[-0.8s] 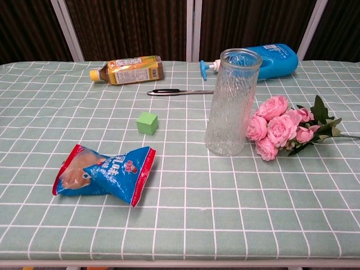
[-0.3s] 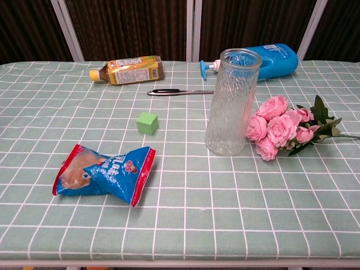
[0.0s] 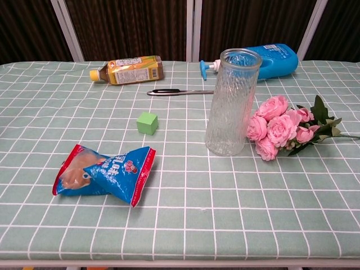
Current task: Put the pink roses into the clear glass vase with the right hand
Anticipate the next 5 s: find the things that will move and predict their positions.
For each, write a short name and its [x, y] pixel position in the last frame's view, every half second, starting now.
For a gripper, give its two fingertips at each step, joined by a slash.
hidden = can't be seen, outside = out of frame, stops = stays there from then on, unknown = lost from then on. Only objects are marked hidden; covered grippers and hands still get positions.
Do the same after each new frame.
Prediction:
pink rose bouquet: [295, 128] [295, 128] [295, 128] [294, 128] [301, 121] [335, 78] hidden [260, 0] [250, 0] [255, 9] [246, 26]
black robot gripper: outside [334, 70]/[354, 134] [282, 86]/[308, 142] [270, 96]/[292, 146] [273, 96]/[289, 140] [317, 56]/[331, 94] outside outside outside outside [223, 5]/[218, 11]

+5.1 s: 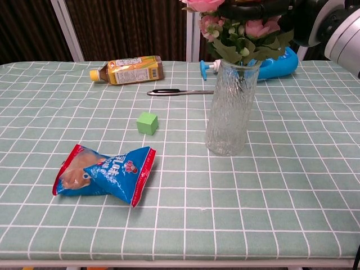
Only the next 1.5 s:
black robot gripper: [223, 5]/[218, 11] [259, 1]/[264, 3] outside outside

